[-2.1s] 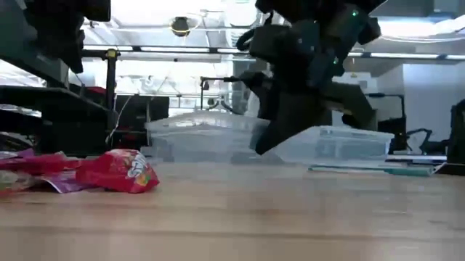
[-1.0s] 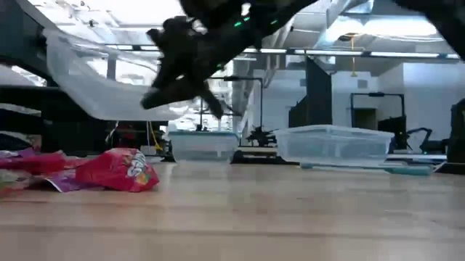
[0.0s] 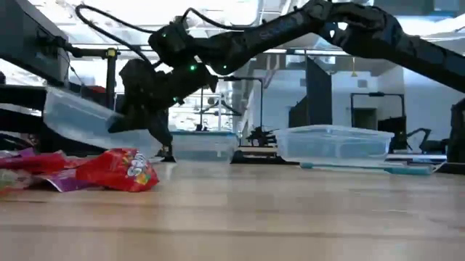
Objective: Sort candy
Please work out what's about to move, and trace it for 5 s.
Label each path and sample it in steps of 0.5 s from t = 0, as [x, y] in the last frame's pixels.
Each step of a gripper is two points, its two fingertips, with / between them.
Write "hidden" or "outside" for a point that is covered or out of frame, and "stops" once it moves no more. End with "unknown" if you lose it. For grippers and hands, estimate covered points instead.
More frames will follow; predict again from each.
clear plastic container without lid: [100, 125] [99, 136] [99, 140] stops
clear container with teal-rimmed lid: [203, 147] [203, 147] [203, 147] [203, 147] [203, 147] [203, 147] [192, 146] [174, 143] [156, 141] [174, 140] [191, 140]
robot's left gripper: outside outside outside outside [169, 49]/[169, 49] [208, 113]/[208, 113] [215, 131]/[215, 131] [218, 73]/[218, 73] [172, 72]/[172, 72] [212, 116]/[212, 116] [242, 122]/[242, 122]
robot's right gripper: [109, 125]/[108, 120] [99, 108]/[97, 98] [124, 78]/[123, 71] [250, 40]/[240, 56] [312, 70]/[301, 86] [302, 40]/[299, 57] [307, 60]/[302, 73] [301, 44]/[297, 60] [268, 49]/[271, 62] [278, 65]/[279, 75] [298, 73]/[290, 86]

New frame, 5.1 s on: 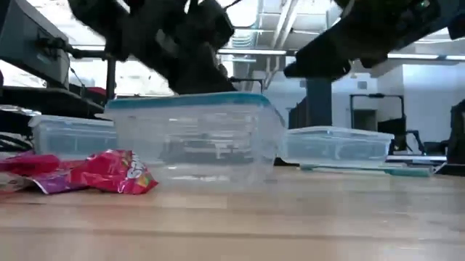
clear container with teal-rimmed lid: [195, 140] [194, 140] [214, 139] [202, 141] [219, 142] [246, 143] [234, 143] [228, 143] [207, 140] stops
robot's left gripper: [251, 92]/[251, 92] [253, 84]/[253, 84] [253, 147]/[253, 147] [271, 46]/[271, 46] [258, 134]/[258, 134] [267, 124]/[267, 124] [271, 71]/[271, 71] [265, 113]/[265, 113] [265, 113]/[265, 113] [263, 110]/[263, 110] [229, 66]/[229, 66]
robot's right gripper: [295, 61]/[285, 73] [291, 79]/[284, 88] [333, 119]/[320, 125] [364, 123]/[347, 127] [342, 121]/[330, 124] [352, 125]/[339, 133] [336, 110]/[326, 122] [305, 141]/[298, 151] [275, 138]/[270, 152] [266, 116]/[256, 134] [268, 109]/[256, 127]

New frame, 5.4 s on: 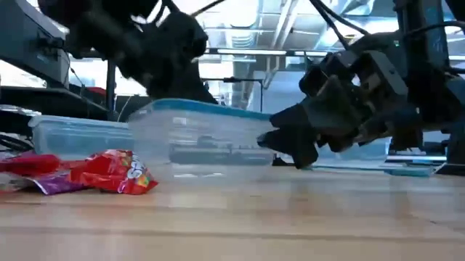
clear container with teal-rimmed lid: [205, 141] [202, 140] [169, 141] [183, 142] [197, 144] [208, 144] [224, 144] [221, 144] [245, 144] stops
robot's left gripper: [224, 125]/[224, 125] [238, 156]/[238, 156] [243, 65]/[243, 65] [145, 84]/[145, 84] [174, 67]/[174, 67] [180, 82]/[180, 82] [178, 122]/[178, 122] [219, 73]/[219, 73] [249, 132]/[249, 132] [254, 132]/[254, 132] [252, 131]/[252, 131]
robot's right gripper: [266, 119]/[255, 135] [278, 57]/[253, 88] [305, 5]/[278, 39] [207, 86]/[208, 93] [241, 109]/[240, 111] [263, 35]/[261, 45] [262, 120]/[262, 122] [329, 15]/[322, 32] [338, 125]/[328, 148] [300, 122]/[295, 152] [298, 111]/[296, 136]

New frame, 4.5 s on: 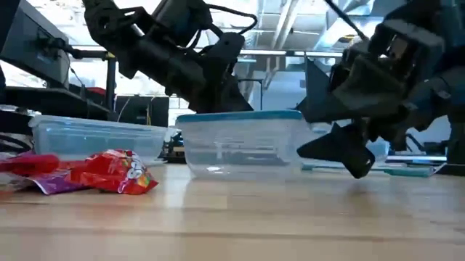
clear container with teal-rimmed lid: [243, 144] [245, 143] [246, 142] [244, 143] [245, 144] [247, 144] [241, 144] [233, 142] [218, 143] [224, 143] [230, 143]
robot's left gripper: [254, 132]/[254, 132] [252, 131]/[252, 131] [251, 121]/[251, 121] [250, 124]/[250, 124] [246, 123]/[246, 123] [253, 115]/[253, 115] [252, 116]/[252, 116] [252, 116]/[252, 116] [252, 115]/[252, 115] [245, 125]/[245, 125] [266, 90]/[266, 90]
robot's right gripper: [300, 122]/[295, 152] [298, 111]/[296, 136] [315, 76]/[311, 116] [256, 86]/[265, 132] [281, 105]/[289, 140] [290, 111]/[291, 128] [279, 124]/[283, 133] [268, 110]/[273, 123] [262, 99]/[262, 119] outside/[265, 18] [328, 89]/[316, 109]

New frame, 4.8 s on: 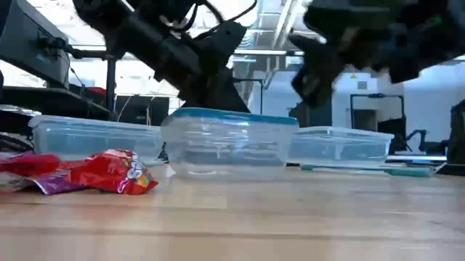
clear container with teal-rimmed lid: [228, 143] [232, 143] [232, 143] [225, 143] [219, 143] [218, 143] [217, 143] [213, 143] [207, 143] [202, 143] [199, 143]
robot's left gripper: [254, 114]/[254, 114] [236, 116]/[236, 116] [236, 136]/[236, 136] [242, 131]/[242, 131] [236, 137]/[236, 137] [237, 99]/[237, 99] [215, 135]/[215, 135] [214, 139]/[214, 139] [214, 140]/[214, 140] [227, 117]/[227, 117] [165, 86]/[165, 86]
robot's right gripper: [306, 16]/[291, 42] [292, 126]/[287, 140] [283, 153]/[283, 170] [290, 116]/[285, 137] [290, 96]/[274, 127] [289, 116]/[274, 142] [277, 132]/[269, 152] [277, 95]/[264, 120] [270, 56]/[255, 80] [325, 58]/[311, 85] [227, 60]/[228, 70]

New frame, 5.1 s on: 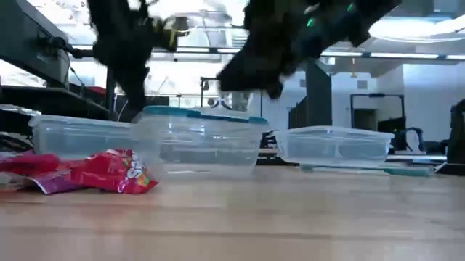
clear container with teal-rimmed lid: [198, 143] [227, 144] [232, 146] [232, 146] [230, 144] [218, 144] [209, 143] [211, 143] [207, 142] [206, 141] [236, 143]
robot's left gripper: [148, 110]/[148, 110] [185, 94]/[185, 94] [217, 65]/[217, 65] [238, 110]/[238, 110] [229, 116]/[229, 116] [239, 106]/[239, 106] [251, 158]/[251, 158] [252, 157]/[252, 157] [273, 96]/[273, 96] [172, 111]/[172, 111] [174, 136]/[174, 136]
robot's right gripper: [216, 84]/[219, 93] [250, 119]/[250, 122] [307, 47]/[304, 56] [351, 121]/[347, 132] [339, 170]/[337, 183] [288, 145]/[288, 154] [289, 126]/[281, 143] [303, 100]/[282, 129] [325, 23]/[301, 56] [259, 116]/[257, 121] [277, 107]/[270, 114]

